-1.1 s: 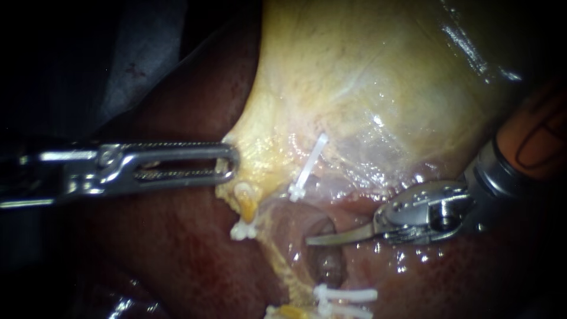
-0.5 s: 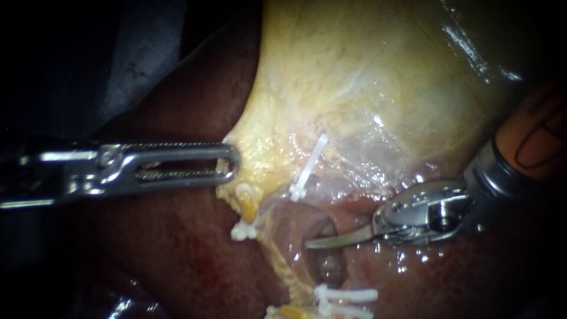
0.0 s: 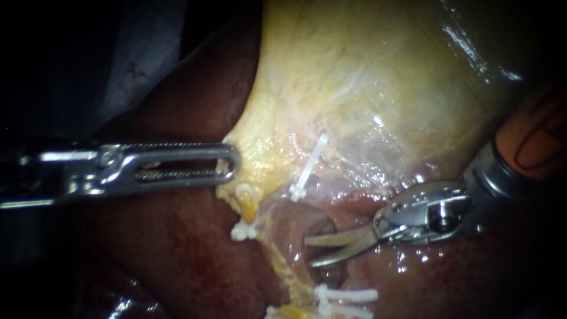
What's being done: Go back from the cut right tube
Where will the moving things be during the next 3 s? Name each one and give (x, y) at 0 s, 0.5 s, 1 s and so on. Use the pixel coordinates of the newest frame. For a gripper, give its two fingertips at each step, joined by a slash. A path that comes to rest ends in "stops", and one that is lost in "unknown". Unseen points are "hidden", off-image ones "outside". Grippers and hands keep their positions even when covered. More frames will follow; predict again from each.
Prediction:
yellow gallbladder: (368, 96) (368, 96) (368, 96) (368, 96) (373, 96) (381, 97) (387, 97)
left gripper: (239, 164)/(234, 160) (239, 164)/(234, 160) (238, 164)/(233, 160) (240, 164)/(235, 161) (255, 169)/(250, 166) (279, 177)/(273, 173) (298, 183)/(292, 179)
right gripper: (305, 239)/(311, 264) (322, 222)/(333, 260) (364, 195)/(380, 237) (402, 153)/(423, 208) stops

